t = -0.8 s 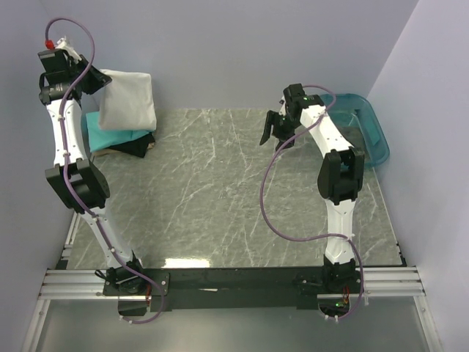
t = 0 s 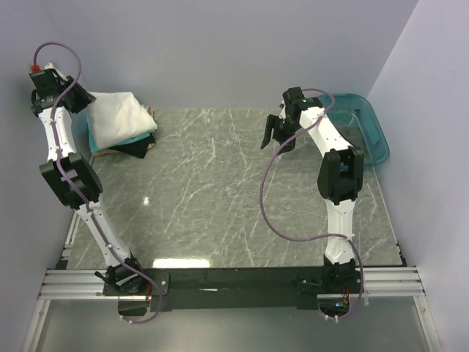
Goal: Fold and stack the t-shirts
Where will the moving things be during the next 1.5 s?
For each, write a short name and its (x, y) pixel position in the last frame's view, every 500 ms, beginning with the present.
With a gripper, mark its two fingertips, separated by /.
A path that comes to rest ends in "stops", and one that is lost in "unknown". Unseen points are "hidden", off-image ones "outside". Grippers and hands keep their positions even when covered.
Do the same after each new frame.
robot's left gripper: (89, 102)/(95, 97) (99, 114)/(118, 101) (141, 129)/(162, 119) (178, 147)/(200, 140)
robot's right gripper: (261, 148)/(276, 153) (261, 149)/(276, 155) (264, 154)/(280, 158) (271, 155)/(288, 158)

